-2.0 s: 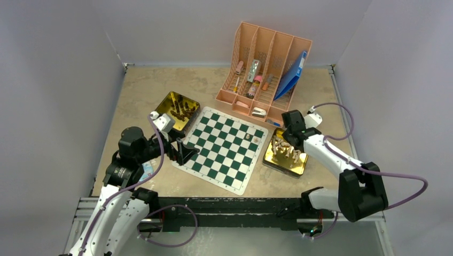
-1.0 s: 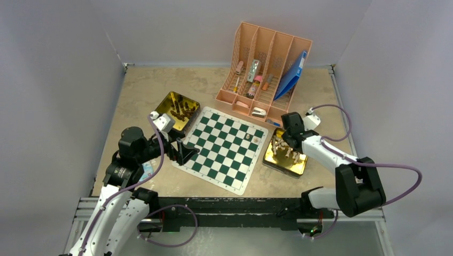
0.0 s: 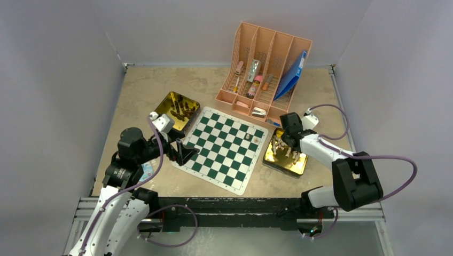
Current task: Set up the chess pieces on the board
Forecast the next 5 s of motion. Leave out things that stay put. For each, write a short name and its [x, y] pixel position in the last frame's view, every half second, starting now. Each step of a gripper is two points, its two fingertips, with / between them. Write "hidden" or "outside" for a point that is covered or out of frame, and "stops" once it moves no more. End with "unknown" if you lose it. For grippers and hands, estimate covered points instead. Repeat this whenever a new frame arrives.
robot's left gripper: [186, 135]/[199, 149] [186, 135]/[199, 149] [186, 135]/[199, 149] [186, 135]/[199, 149] [186, 135]/[199, 149] [186, 135]/[199, 149] [185, 135]/[199, 149] [185, 135]/[198, 149] [185, 135]/[198, 148] [188, 135]/[200, 144] [197, 129]/[205, 133]
robot's right gripper: [289, 138]/[290, 139] [288, 138]/[288, 138] [280, 138]/[282, 139] [277, 139]/[280, 141] [275, 141]/[278, 143] [275, 142]/[278, 143] [274, 143]/[277, 144] [272, 144]/[274, 145] [275, 140]/[277, 141] [276, 134]/[278, 134] [261, 123]/[263, 124]

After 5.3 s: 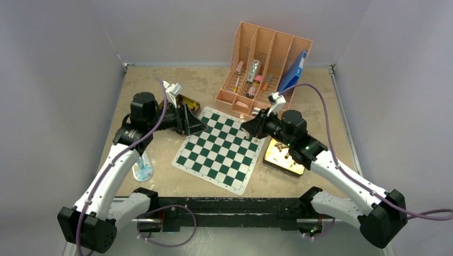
tall cream chess piece: [244, 128] [227, 129] [218, 136] [212, 140] [210, 142] [209, 143] [210, 144] [211, 137] [209, 129] stops
small cream chess piece: hidden [230, 136] [222, 142] [216, 146] [214, 148] [213, 149] [213, 149] [215, 143] [215, 133] stops
robot's left gripper: [202, 124]/[209, 127] [210, 119]/[212, 125] [211, 125]/[210, 132] [212, 132]/[211, 139] [211, 138]/[210, 143] [210, 141]/[210, 145] [211, 140]/[211, 141] [207, 128]/[208, 128] [203, 120]/[204, 119] stops
robot's right gripper: [242, 124]/[244, 124] [223, 134]/[224, 132] [217, 144]/[218, 142] [213, 147]/[213, 146] [212, 148]/[212, 146] [210, 148]/[211, 147] [210, 146]/[211, 143] [225, 129]/[227, 123] [228, 132]/[233, 122] [220, 139]/[224, 130] [215, 140]/[219, 133]

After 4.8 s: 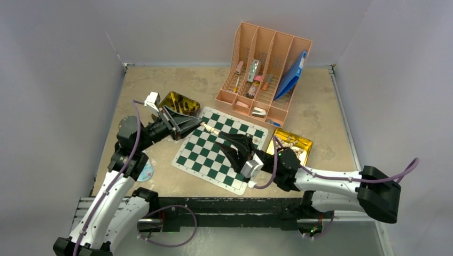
tall cream chess piece: [207, 127] [207, 127] [205, 127] [202, 126] [199, 131] [197, 141] [194, 143] [193, 144] [193, 145] [193, 145] [195, 142]
small cream chess piece: [214, 132] [213, 132] [212, 132] [217, 130] [225, 129] hidden hidden hidden hidden hidden [241, 134]
robot's left gripper: [201, 121]/[201, 119] [200, 121]/[200, 119] [200, 122]/[200, 120] [199, 123]/[200, 122] [188, 121]/[190, 122] [194, 139]/[196, 141] [191, 140]/[193, 143] [191, 141]/[192, 144] [191, 142]/[193, 145] [191, 142]/[193, 145] [194, 138]/[195, 141]
robot's right gripper: [215, 142]/[218, 134] [214, 140]/[218, 133] [214, 136]/[216, 133] [217, 136]/[218, 135] [225, 127]/[225, 126] [239, 123]/[240, 122] [238, 130]/[238, 130] [242, 133]/[243, 133] [241, 132]/[242, 132] [238, 132]/[243, 131] [236, 121]/[242, 119]

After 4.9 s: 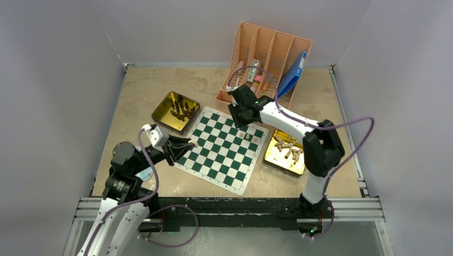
tall cream chess piece: [194, 144] [203, 131] [210, 120] hidden hidden hidden hidden hidden hidden hidden hidden
robot's left gripper: [192, 140]/[194, 143] [203, 127]/[205, 129] [211, 115]/[213, 116] [225, 112]/[227, 113] [235, 116]/[237, 117] [235, 116]/[237, 118] [231, 116]/[234, 117] stops
robot's right gripper: [237, 125]/[242, 123] [224, 129]/[229, 124] [236, 124]/[243, 119] [245, 132]/[262, 122] [250, 134]/[267, 124] stops

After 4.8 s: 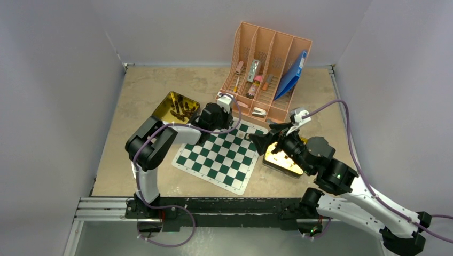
robot's left gripper: [230, 116]/[232, 117] [226, 116]/[234, 120] [217, 99]/[231, 105] [198, 119]/[212, 127] [189, 135]/[203, 143] [184, 138]/[198, 147] stops
robot's right gripper: [249, 134]/[268, 125] [248, 135]/[266, 126] [247, 134]/[266, 126] [255, 127]/[269, 127] [279, 124]/[286, 127] [285, 133]/[290, 137] [287, 134]/[291, 137] stops

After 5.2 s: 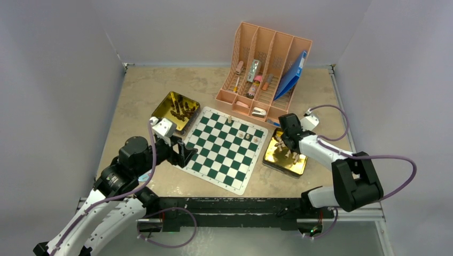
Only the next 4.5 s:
robot's left gripper: [183, 138]/[197, 149] [183, 138]/[197, 149] [183, 139]/[198, 150] [184, 139]/[198, 150] [183, 139]/[198, 150] [184, 139]/[198, 150] [184, 139]/[198, 150] [183, 139]/[198, 150] [182, 138]/[197, 149] [193, 143]/[202, 158]
robot's right gripper: [289, 137]/[291, 138] [290, 137]/[291, 138] [288, 136]/[288, 137] [281, 137]/[285, 140] [279, 141]/[284, 144] [277, 142]/[284, 146] [276, 143]/[282, 146] [275, 144]/[280, 147] [279, 145]/[281, 146] [279, 134]/[281, 135]

